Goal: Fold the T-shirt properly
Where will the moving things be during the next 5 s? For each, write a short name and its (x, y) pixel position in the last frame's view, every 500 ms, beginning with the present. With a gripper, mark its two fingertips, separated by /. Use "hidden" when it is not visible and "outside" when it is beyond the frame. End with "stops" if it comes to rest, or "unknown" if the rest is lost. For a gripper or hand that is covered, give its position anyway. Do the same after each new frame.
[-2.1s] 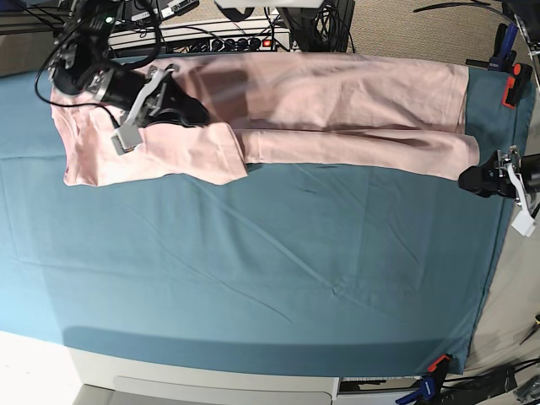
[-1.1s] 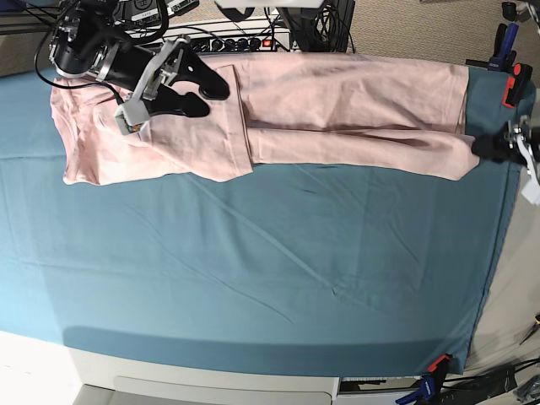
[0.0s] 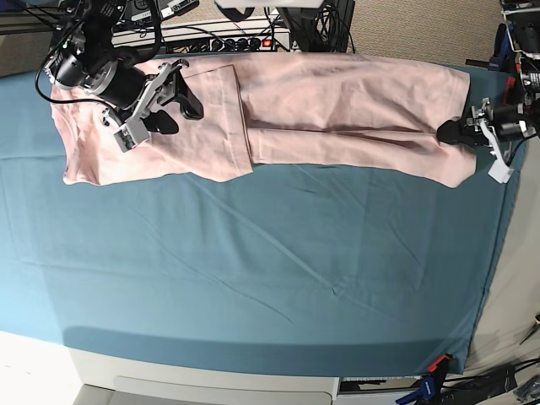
pink printed T-shirt: (256, 116) (244, 116) (219, 116) (201, 115) (196, 115) stops
robot's left gripper: (449, 143)/(443, 142) (432, 145)/(431, 144) (332, 121)/(331, 119) (235, 134)/(234, 131) (231, 149)/(216, 125) (284, 162)/(284, 162) (289, 138)/(289, 138) (286, 123)/(286, 122) (202, 85)/(201, 85) (222, 127)/(222, 126) (271, 124)/(270, 124)
robot's right gripper: (200, 106)/(179, 120) (170, 123)/(145, 134) (130, 139)/(104, 143) (90, 137)/(65, 136) (96, 139)/(70, 139) (96, 141)/(71, 140) (96, 141)/(71, 140) (96, 141)/(70, 141) (96, 143)/(70, 142) (72, 148)/(46, 149) (71, 159)/(60, 152)

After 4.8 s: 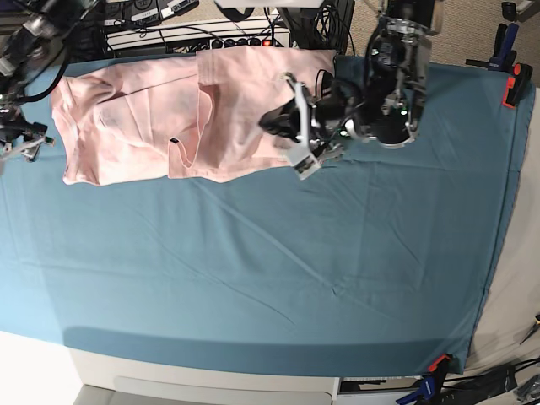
pink printed T-shirt: (195, 114) (195, 114) (195, 114) (195, 114) (195, 114) (196, 114) (200, 113) (216, 113) (242, 111) (256, 110) (259, 111)
robot's left gripper: (264, 128)/(264, 128) (272, 122)/(269, 118) (272, 122)/(269, 118) (272, 123)/(269, 118) (272, 123)/(269, 118) (272, 125)/(269, 120) (271, 127)/(268, 122) (276, 127)/(273, 122) (336, 163)/(332, 159) (413, 186)/(409, 183) (413, 186)/(408, 183)
robot's right gripper: (40, 149)/(20, 142) (62, 155)/(56, 145) (81, 146)/(73, 138) (84, 151)/(78, 142) (84, 137)/(80, 128) (104, 134)/(99, 127) (108, 121)/(107, 121) (132, 131)/(131, 132) (202, 102)/(200, 104) (250, 114)/(248, 116) (283, 95)/(282, 97)

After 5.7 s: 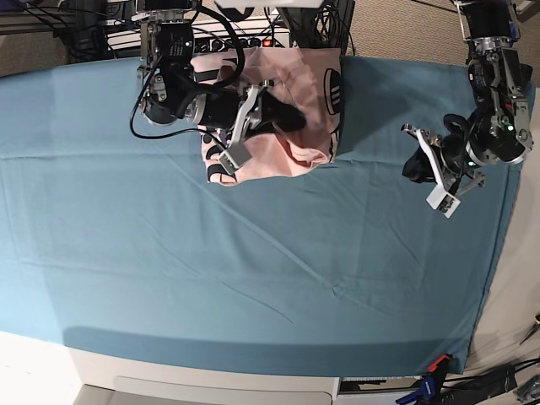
robot's left gripper: (411, 180)/(407, 177) (410, 172)/(406, 169) (408, 152)/(404, 149) (408, 152)/(404, 149) (409, 152)/(404, 150) (412, 142)/(399, 135) (414, 141)/(399, 132) (416, 141)/(400, 133) (416, 139)/(400, 131) (401, 116)/(386, 108) (364, 86)/(345, 71)
robot's right gripper: (303, 113)/(298, 117) (311, 127)/(304, 145) (221, 140)/(220, 140) (251, 88)/(250, 88) (331, 49)/(331, 50) (202, 154)/(181, 166) (183, 175)/(170, 176) (217, 165)/(203, 169) (229, 173)/(217, 175) (226, 167)/(224, 167) (227, 167)/(224, 167)

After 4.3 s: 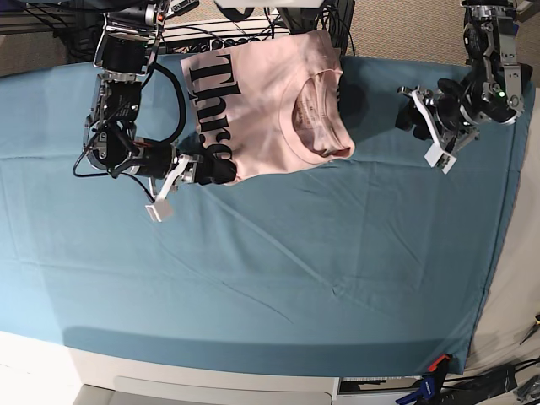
pink printed T-shirt: (267, 107) (266, 107) (265, 107) (262, 107) (275, 118) (288, 130) (301, 145) (310, 158) (309, 160) (306, 163) (300, 165)
robot's left gripper: (415, 137)/(400, 128) (386, 93)/(365, 80) (334, 86)/(315, 68) (324, 80)/(309, 65) (339, 91)/(336, 88) (359, 149)/(356, 146) (351, 198)/(347, 196) (332, 213)/(328, 211) (329, 220)/(325, 217) (349, 234)/(335, 224) (376, 245)/(369, 240)
robot's right gripper: (233, 167)/(219, 169) (227, 167)/(224, 167) (227, 167)/(224, 167) (227, 167)/(224, 167) (228, 170)/(225, 171) (232, 139)/(229, 140) (249, 124)/(247, 125) (296, 102)/(294, 104) (285, 111)/(282, 112) (274, 118)/(272, 120) (252, 128)/(250, 128)

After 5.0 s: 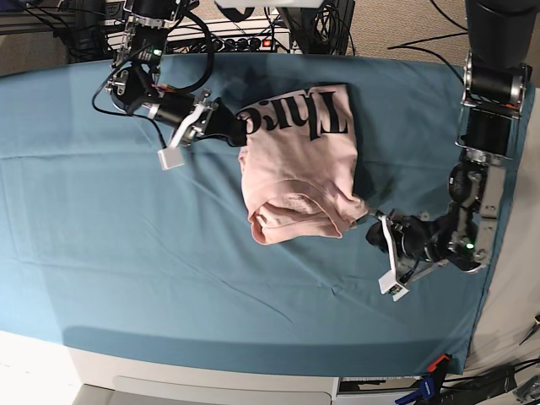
pink printed T-shirt: (300, 165) (297, 165) (297, 158) (296, 153) (290, 146) (280, 140) stops
robot's left gripper: (376, 245)/(369, 240) (326, 191)/(325, 191) (325, 188)/(325, 187) (337, 180)/(337, 180) (335, 175)/(334, 175) (335, 175)/(334, 175) (336, 176)/(335, 176) (352, 213)/(352, 212) (481, 211)/(480, 211) (477, 45)/(476, 44) outside
robot's right gripper: (252, 128)/(250, 128) (250, 129)/(247, 130) (254, 117)/(251, 117) (253, 109)/(251, 109) (242, 84)/(239, 85) (222, 86)/(218, 87) (202, 67)/(190, 70) (171, 63)/(159, 65) (102, 74)/(89, 75) (105, 55)/(93, 56) outside

